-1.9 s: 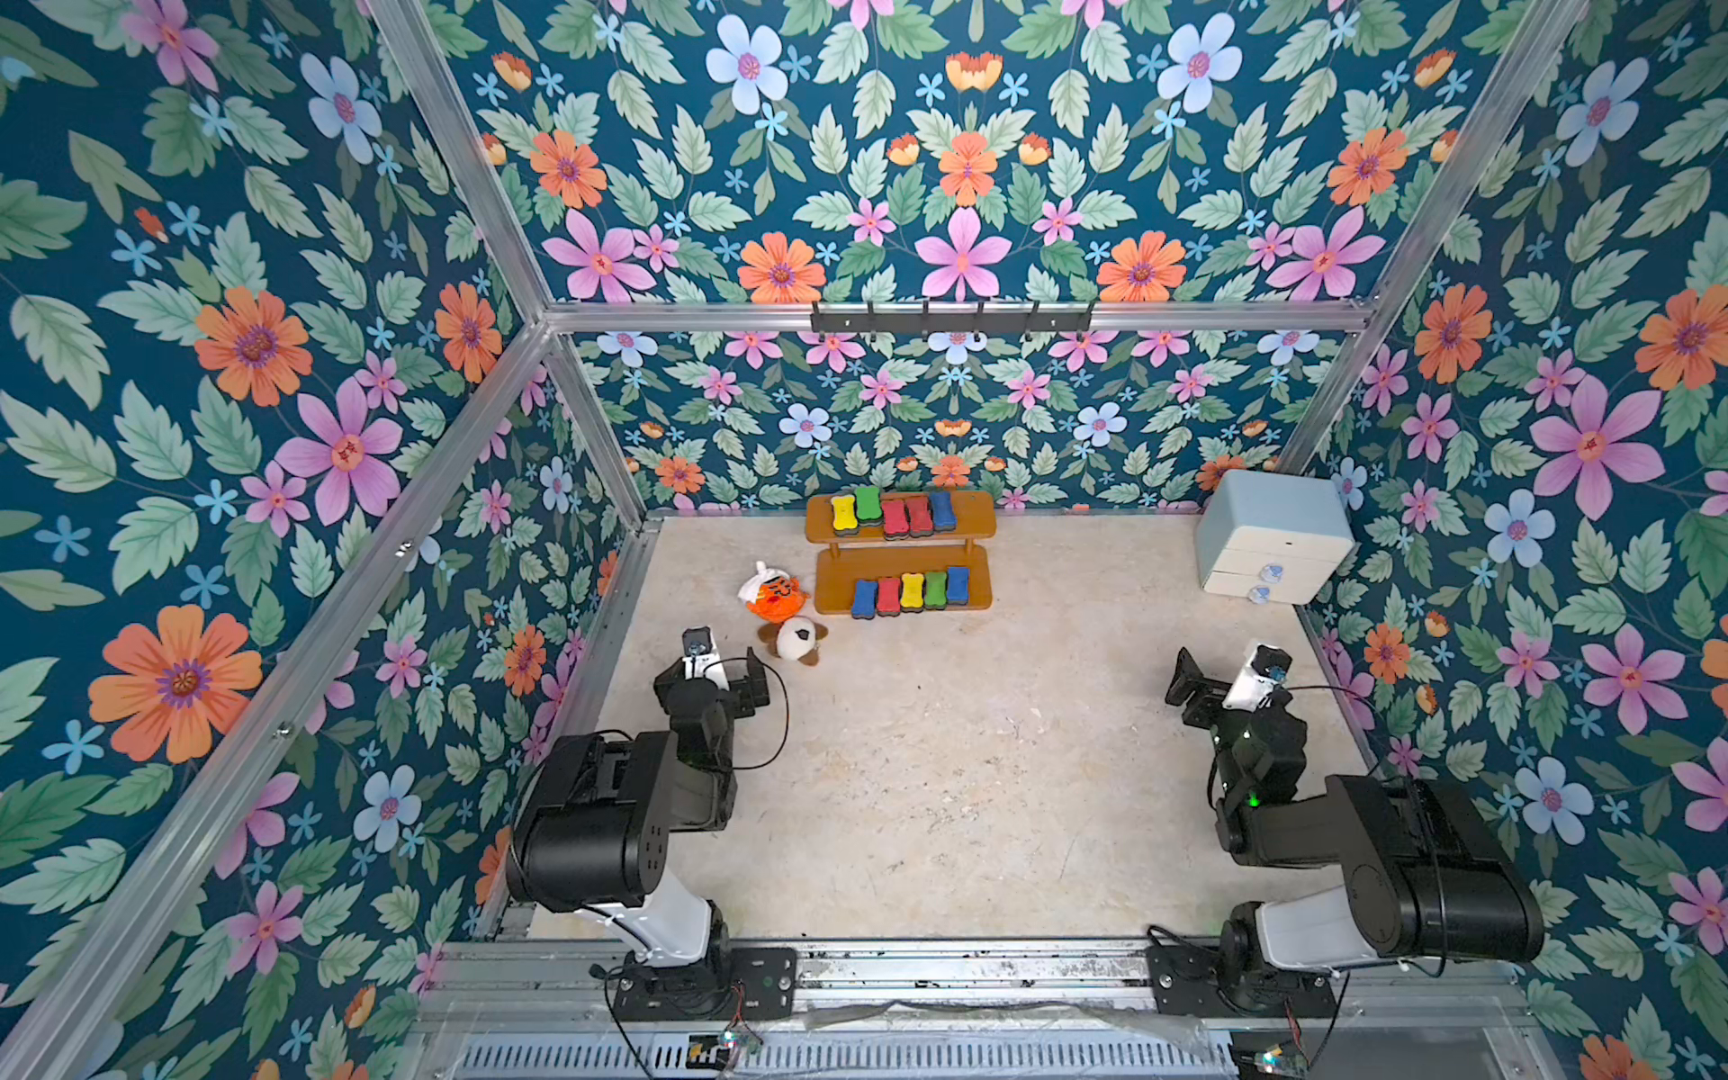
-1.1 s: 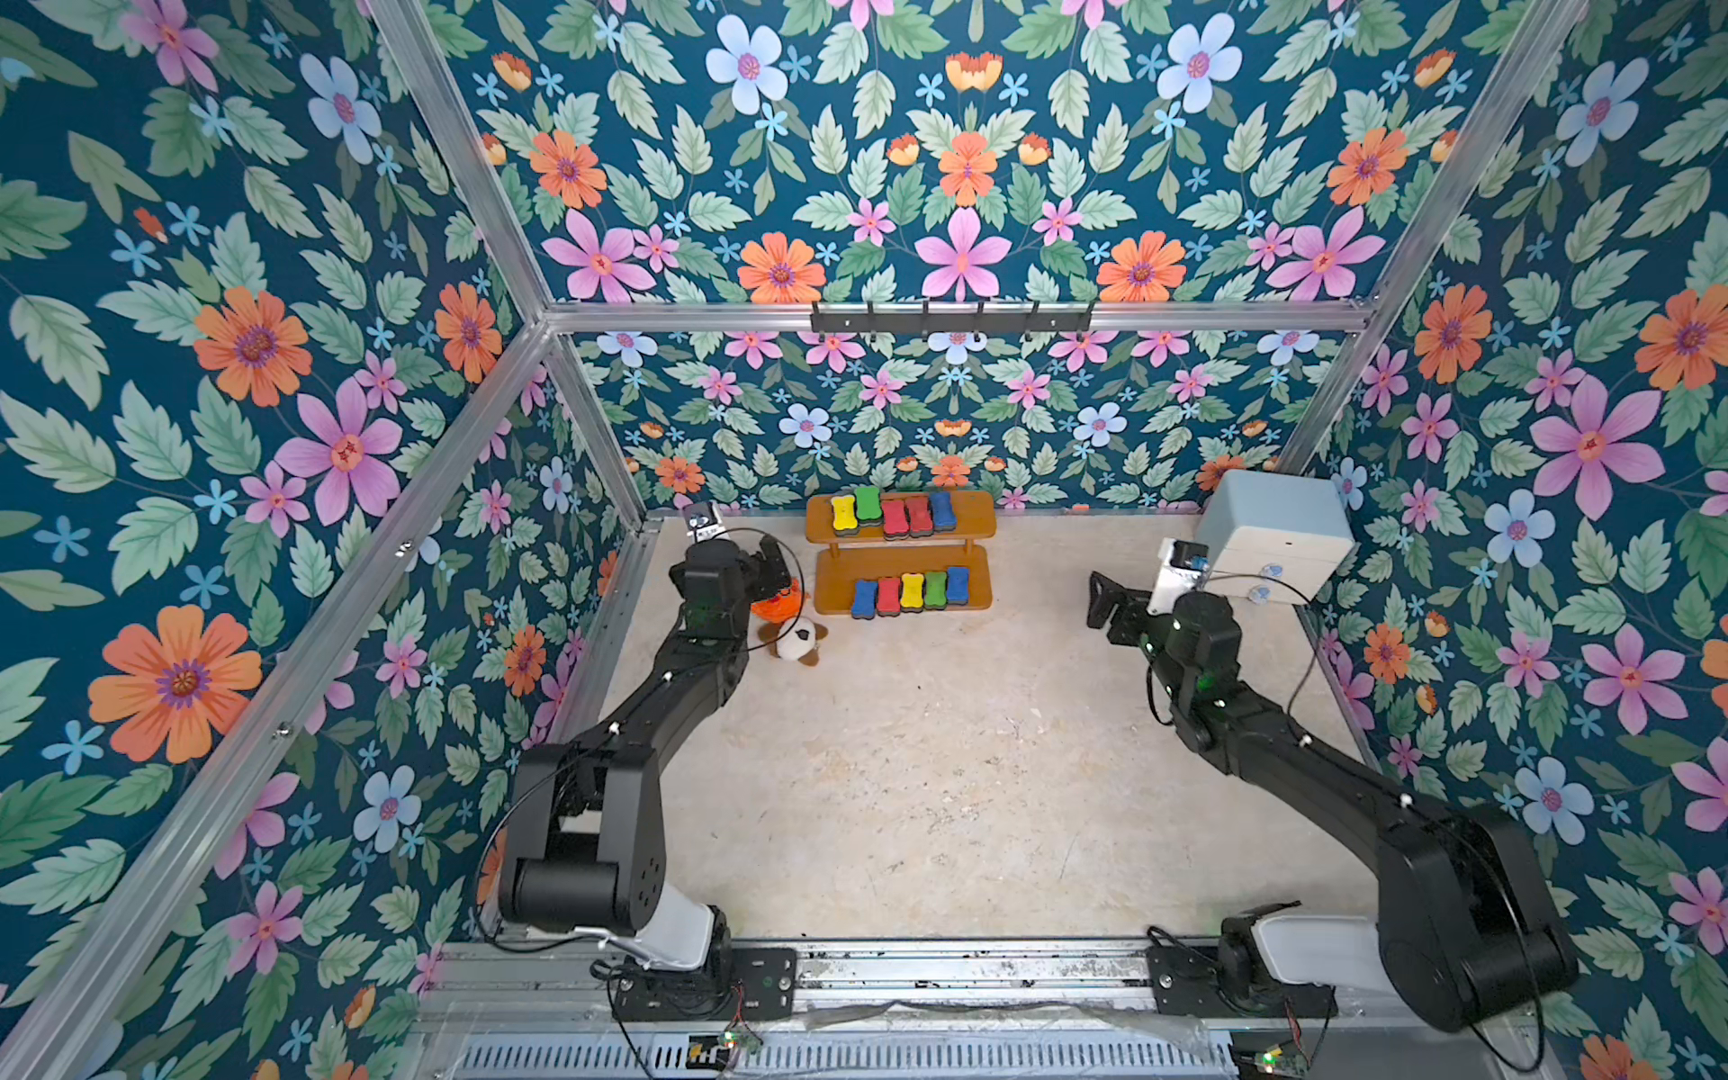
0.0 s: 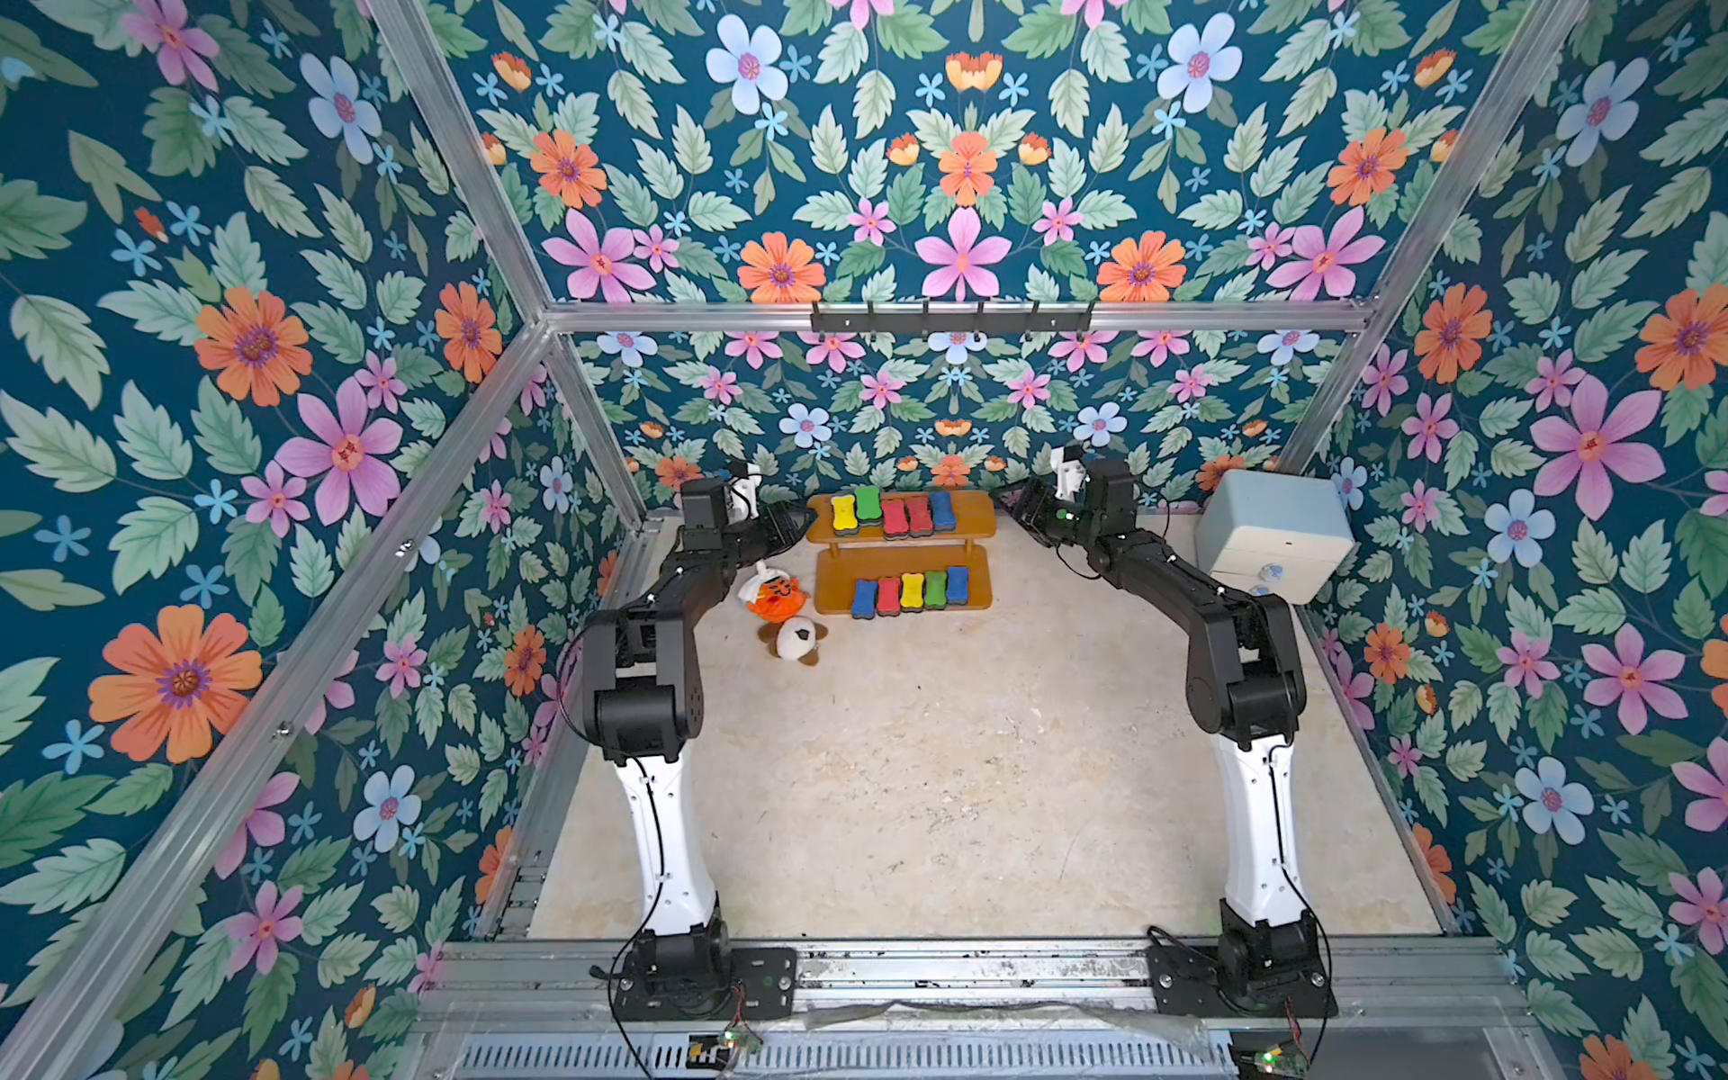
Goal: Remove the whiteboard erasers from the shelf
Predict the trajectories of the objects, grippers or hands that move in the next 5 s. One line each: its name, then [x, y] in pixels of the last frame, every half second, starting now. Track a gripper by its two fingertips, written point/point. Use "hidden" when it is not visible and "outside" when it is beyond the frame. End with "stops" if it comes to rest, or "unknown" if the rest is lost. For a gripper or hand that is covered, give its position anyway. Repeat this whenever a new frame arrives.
wooden two-tier shelf: [902, 551] [902, 551] [907, 554] [926, 567] [949, 582] [963, 591] stops
blue eraser: [942, 508] [942, 508] [948, 511] [969, 524] [994, 541] [1009, 550] stops
red eraser: [918, 513] [918, 513] [923, 517] [945, 529] [970, 545] [985, 554] stops
red eraser: [894, 516] [894, 516] [899, 519] [921, 532] [944, 547] [959, 557] stops
green eraser: [867, 502] [867, 502] [872, 504] [894, 516] [917, 531] [931, 541] stops
yellow eraser: [842, 510] [842, 510] [848, 514] [867, 526] [892, 540] [907, 550] stops
blue eraser: [864, 599] [864, 599] [868, 601] [886, 613] [907, 628] [922, 639] stops
red eraser: [888, 594] [888, 594] [892, 596] [910, 610] [933, 626] [948, 636] stops
yellow eraser: [913, 589] [913, 589] [916, 592] [934, 605] [957, 620] [972, 632] stops
green eraser: [934, 589] [934, 589] [940, 590] [959, 605] [982, 620] [997, 629] stops
blue eraser: [959, 583] [959, 583] [962, 587] [980, 599] [1005, 617] [1020, 626] stops
robot's left gripper: [793, 522]/[811, 511] [800, 524]/[813, 514] [816, 521]/[823, 515] [839, 533]/[844, 528] [867, 546]/[872, 541] [874, 559]/[879, 555] [877, 569]/[888, 562] [857, 563]/[874, 555] [842, 573]/[860, 566] stops
robot's right gripper: [993, 491]/[1013, 508] [981, 502]/[990, 515] [981, 511]/[984, 518] [1005, 523]/[1008, 530] [1035, 542]/[1039, 549] [1045, 550]/[1050, 557] [1047, 545]/[1058, 557] [1076, 536]/[1094, 553] [1029, 525]/[1051, 535] [1018, 535]/[1033, 542] [1021, 542]/[1024, 544]

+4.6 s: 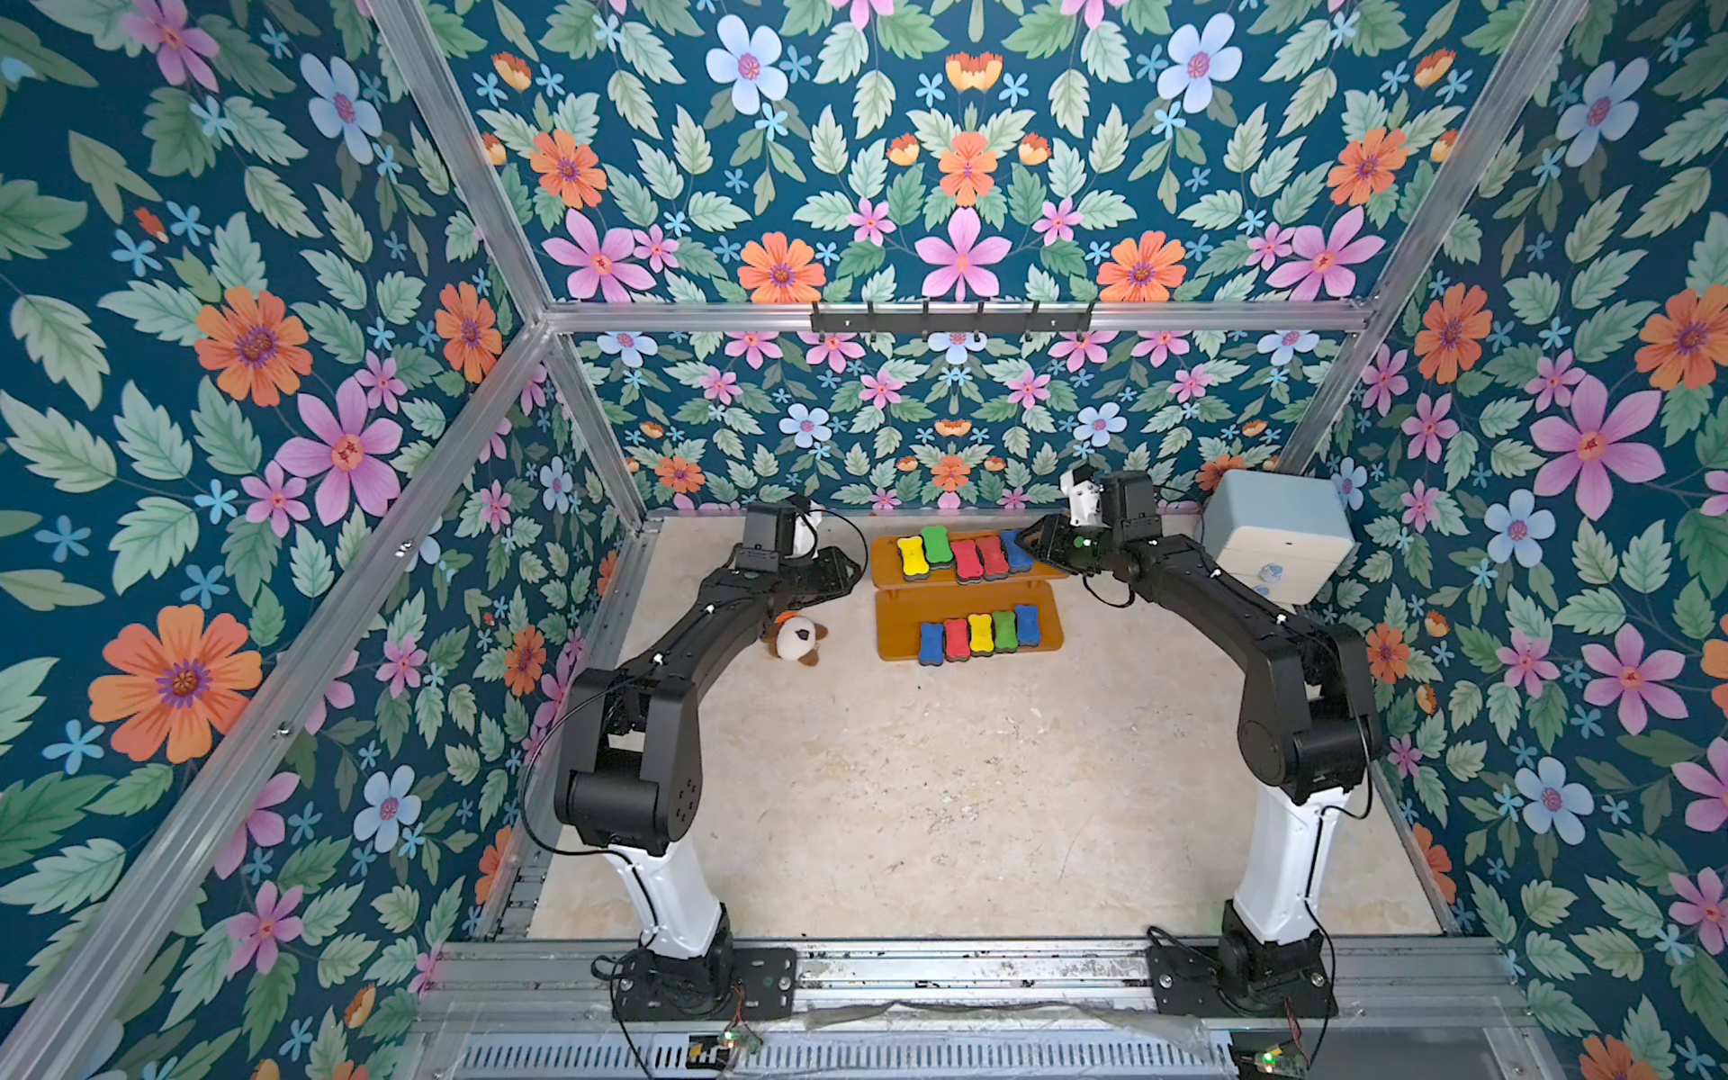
blue eraser: [1015, 548] [1020, 571] [1038, 658] [1056, 745] [1063, 842] [1073, 872] stops
robot's left gripper: [843, 576]/[859, 571] [843, 574]/[855, 570] [850, 575]/[870, 570] [857, 618]/[882, 613] [856, 633]/[898, 628] [837, 641]/[902, 644] [841, 646]/[905, 652] [852, 650]/[913, 657] stops
robot's right gripper: [1017, 537]/[1032, 543] [1024, 544]/[1025, 544] [1054, 537]/[1055, 538] [1064, 737]/[1066, 738] [1076, 859]/[1077, 859] [1086, 869]/[1087, 870] [1082, 825]/[1095, 832] [1055, 810]/[1067, 813] [1055, 832]/[1063, 833] [1053, 839]/[1061, 841] [1047, 823]/[1058, 825]

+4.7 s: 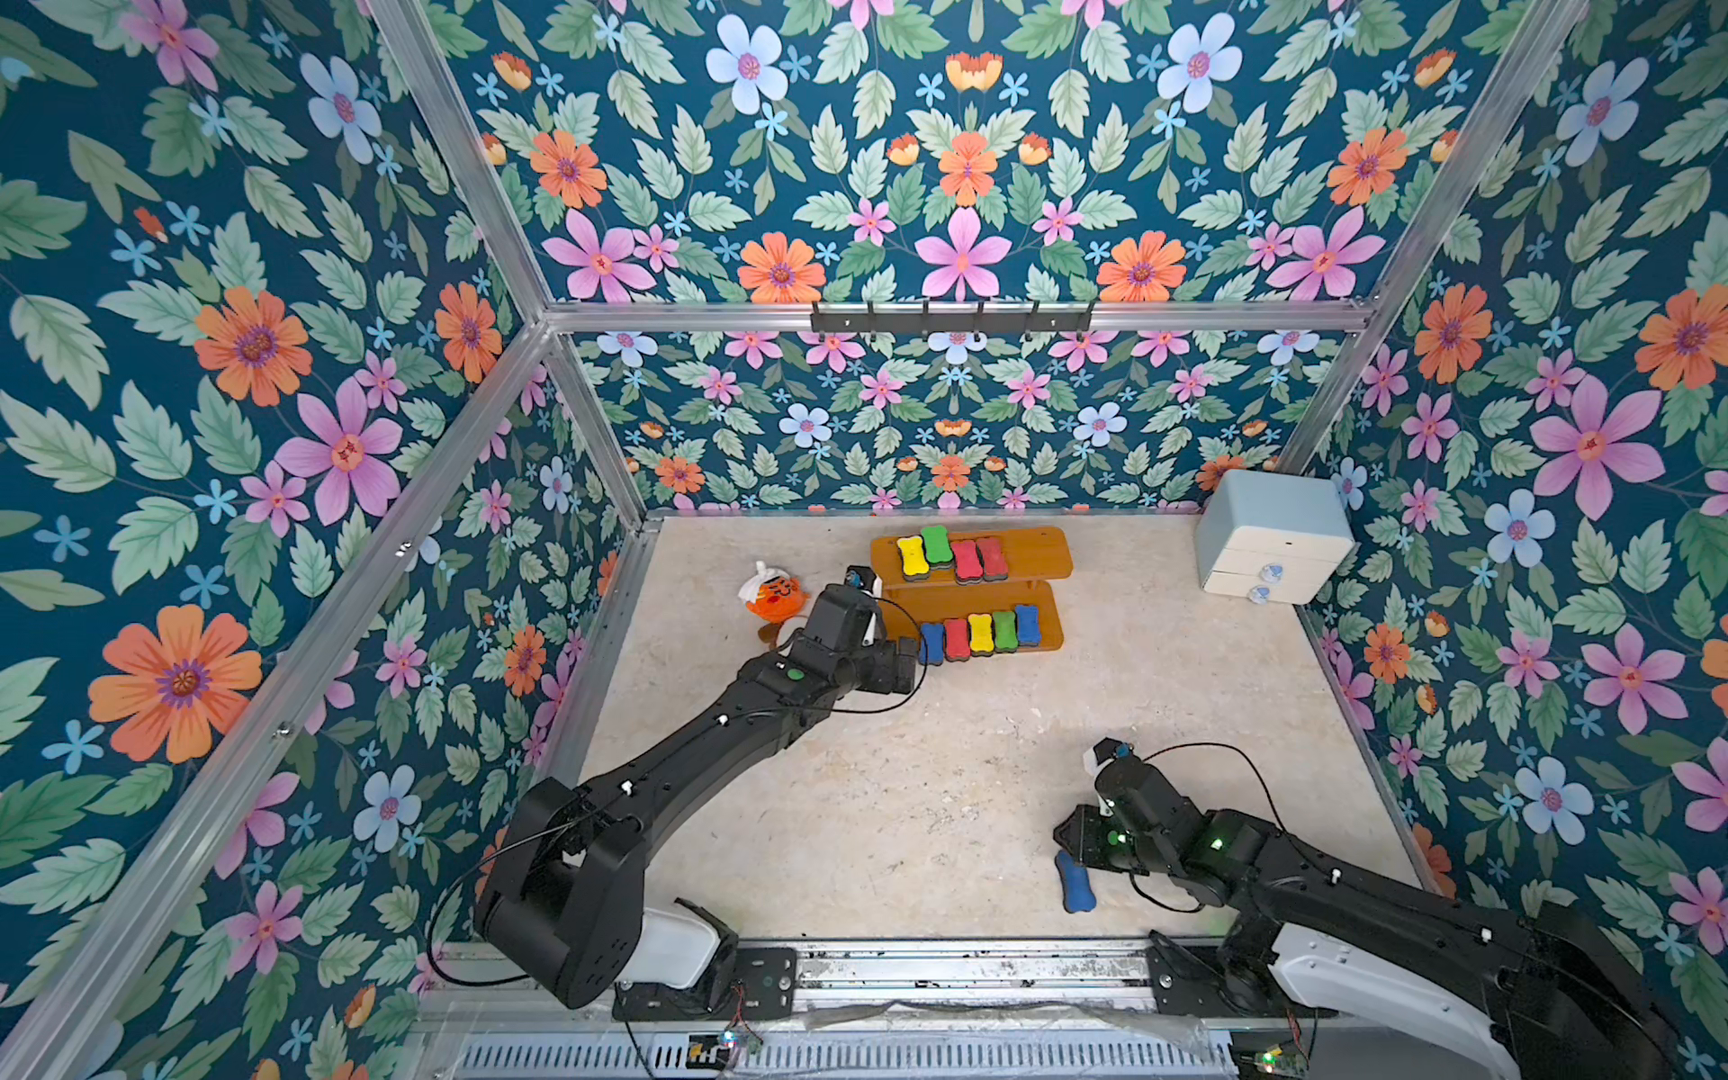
red eraser: [991, 556] [991, 556] [991, 556] [991, 556] [991, 556] [991, 556] [1001, 562] [1008, 621] [1013, 715] [1013, 773] [1008, 805]
robot's left gripper: [851, 647]/[913, 654] [860, 621]/[911, 625] [865, 568]/[902, 566] [857, 567]/[893, 565] [856, 571]/[893, 569] [855, 573]/[893, 572] [850, 574]/[888, 572] [832, 590]/[873, 588] [828, 620]/[869, 617] [830, 644]/[870, 639] [826, 661]/[867, 654]
robot's right gripper: [1053, 839]/[1063, 841] [1030, 764]/[1044, 768] [999, 573]/[1012, 577] [1001, 542]/[1016, 548] [995, 546]/[1009, 552] [991, 551]/[999, 554] [1001, 556]/[1004, 557] [1020, 595]/[1022, 595] [1020, 719]/[1021, 720] [1024, 751]/[1025, 751] [1014, 785]/[1016, 786]

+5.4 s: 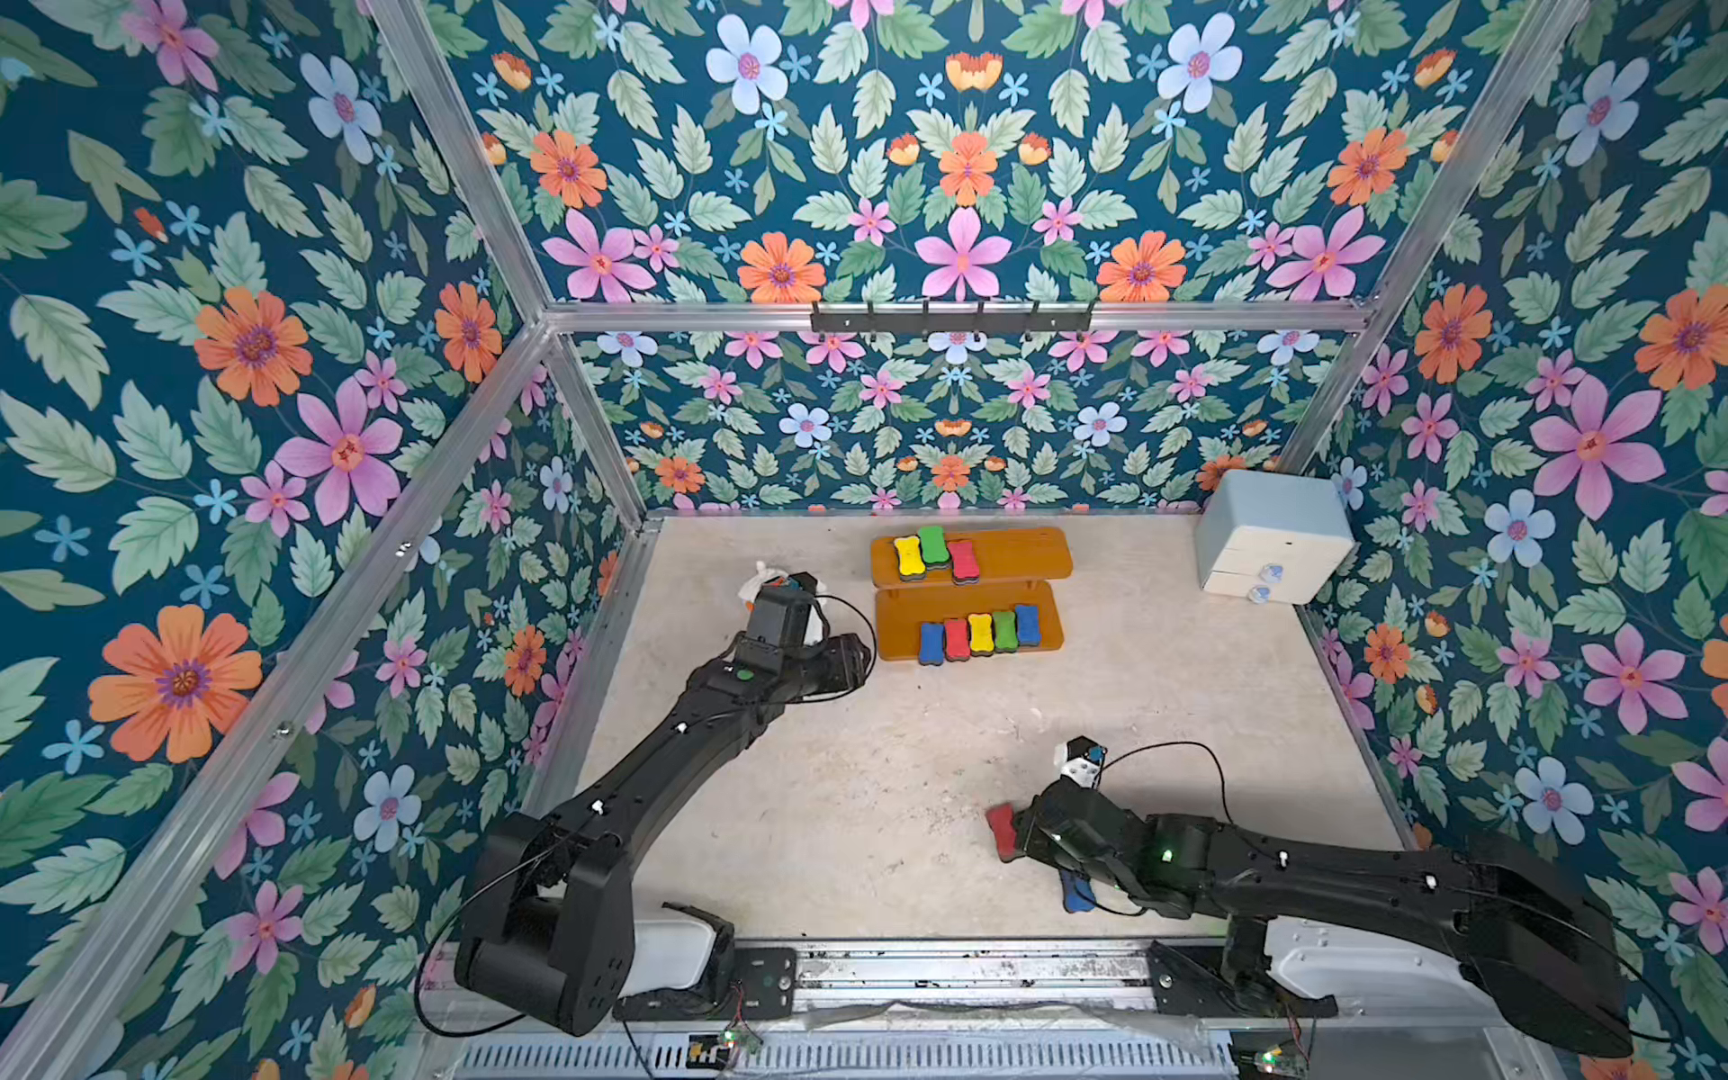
red eraser: [1004, 832] [1019, 858] [1029, 875] stops
robot's left gripper: [828, 662]/[868, 656] [827, 664]/[868, 658] [829, 664]/[870, 658] [831, 655]/[872, 649] [832, 654]/[873, 649] [831, 656]/[873, 650] [832, 649]/[874, 643] [844, 587]/[881, 580] stops
robot's right gripper: [1013, 823]/[1015, 824] [1035, 862]/[1037, 863] [1043, 874]/[1045, 875] [1031, 819]/[1047, 826] [1005, 812]/[1018, 814] [1009, 842]/[1016, 842] [1004, 832]/[1015, 833] [999, 624]/[1010, 628] [979, 524]/[995, 530] [968, 546]/[984, 553] [967, 554]/[972, 556]

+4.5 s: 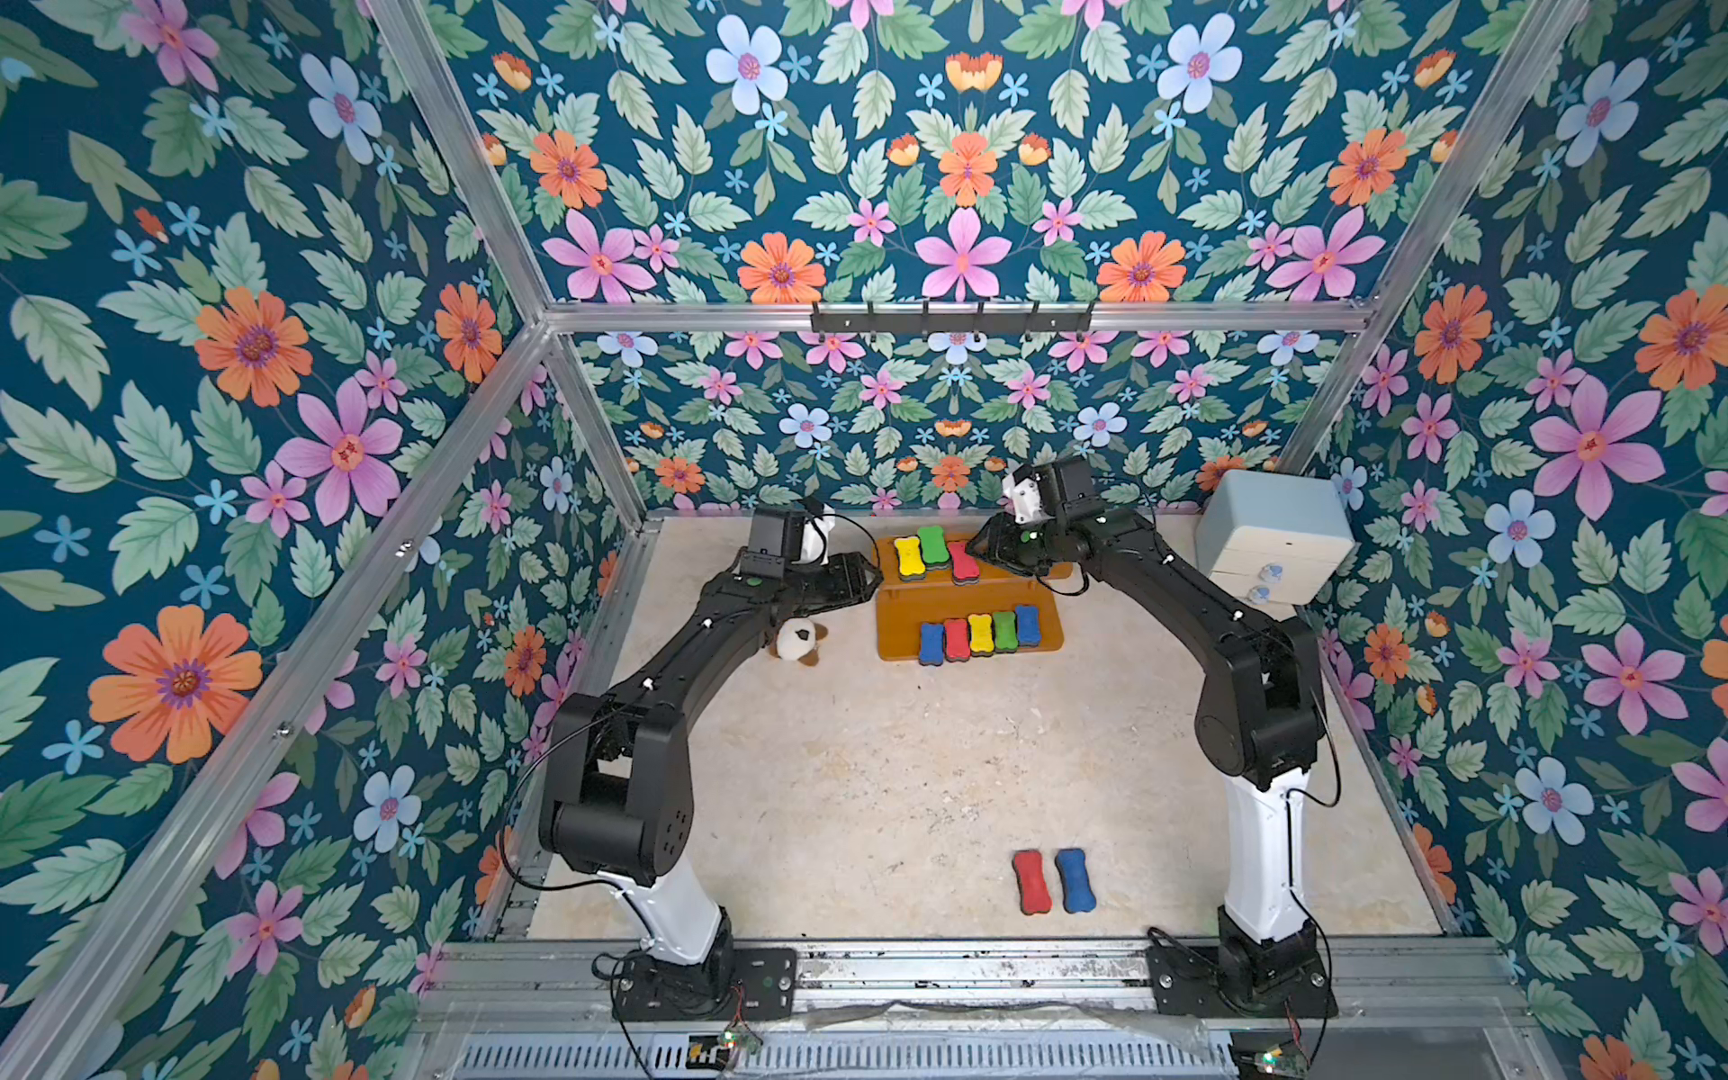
red eraser: [964, 559] [968, 565] [972, 590] [970, 698] [964, 807] [971, 833] [977, 854] [983, 870] [988, 886] stops
robot's left gripper: [847, 585]/[880, 576] [842, 589]/[875, 580] [834, 597]/[868, 588] [823, 649]/[859, 640] [819, 661]/[855, 653] [820, 657]/[856, 648] [819, 658]/[856, 649] [819, 658]/[856, 649] [820, 654]/[857, 646] [838, 625]/[872, 616] [853, 589]/[885, 579]
robot's right gripper: [968, 546]/[984, 553] [967, 554]/[972, 556] [981, 559]/[983, 560] [979, 703]/[980, 704] [973, 797]/[975, 797] [982, 822]/[983, 823] [988, 852]/[990, 852] [1000, 872]/[1002, 873] [992, 873]/[1006, 879] [989, 761]/[1007, 771] [969, 572]/[987, 580]

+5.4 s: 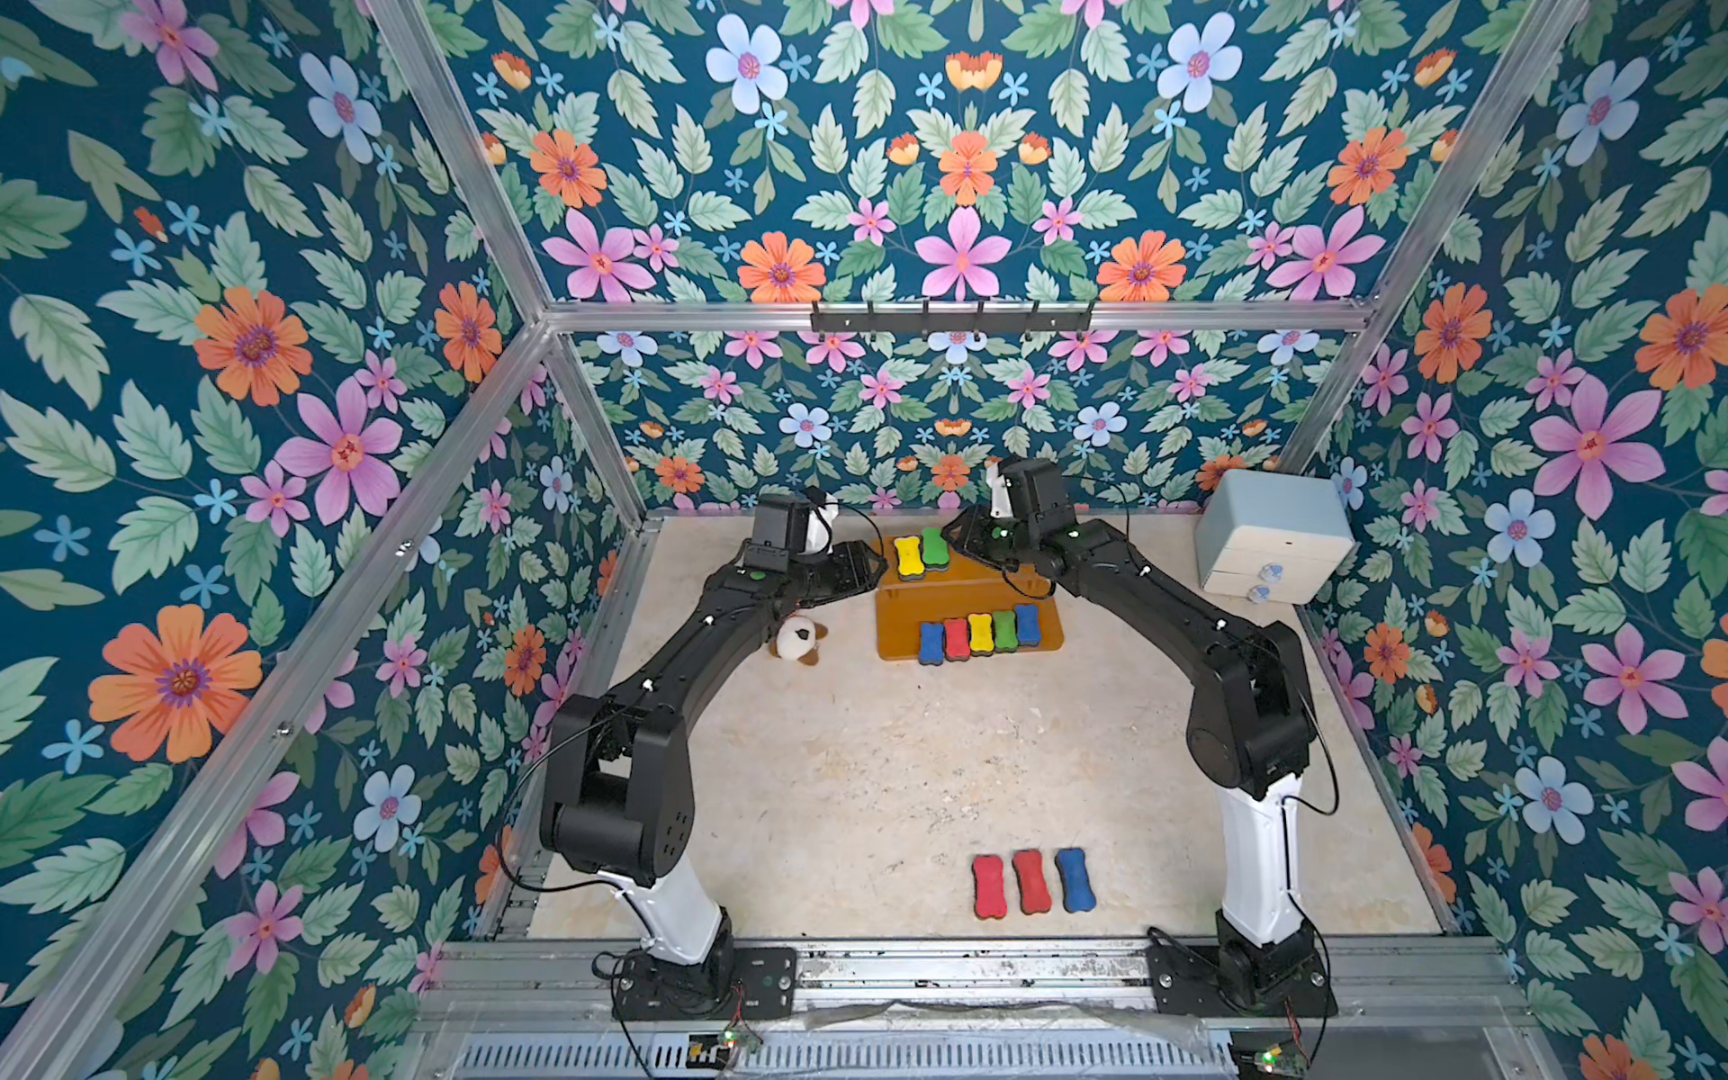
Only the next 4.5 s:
green eraser: [934, 545] [935, 546] [937, 548] [943, 596] [943, 727] [938, 848] [937, 873] [937, 883] stops
robot's left gripper: [854, 575]/[884, 565] [846, 581]/[876, 571] [845, 583]/[874, 574] [836, 599]/[865, 590] [829, 646]/[858, 636] [831, 668]/[860, 660] [829, 673]/[860, 664] [828, 671]/[860, 662] [831, 667]/[863, 659] [869, 588]/[906, 582]
robot's right gripper: [945, 529]/[962, 537] [941, 539]/[953, 544] [947, 542]/[948, 543] [959, 561]/[961, 562] [950, 748]/[952, 748] [954, 840]/[956, 841] [950, 874]/[952, 874] [945, 882]/[958, 885] [940, 870]/[956, 875] [1022, 760]/[1052, 767]

